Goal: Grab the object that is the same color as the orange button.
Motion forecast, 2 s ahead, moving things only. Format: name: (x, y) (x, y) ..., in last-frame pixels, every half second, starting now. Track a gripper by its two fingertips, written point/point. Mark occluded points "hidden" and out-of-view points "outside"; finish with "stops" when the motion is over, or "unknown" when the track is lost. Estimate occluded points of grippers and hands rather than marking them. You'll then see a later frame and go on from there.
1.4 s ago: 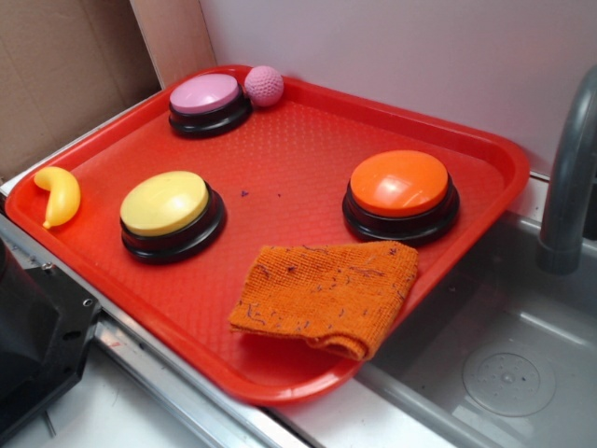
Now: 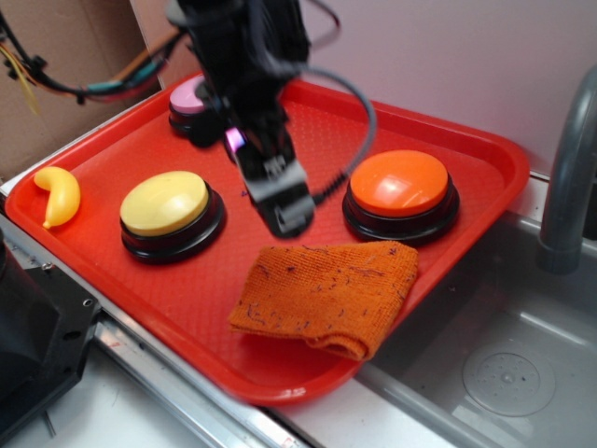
orange cloth: (326, 296) (326, 297) (315, 270) (287, 202) (259, 133)
robot's right gripper: (253, 156)/(287, 204) (302, 246)/(336, 298) (297, 263)/(329, 305) (283, 264)/(301, 285) (233, 129)/(252, 136)

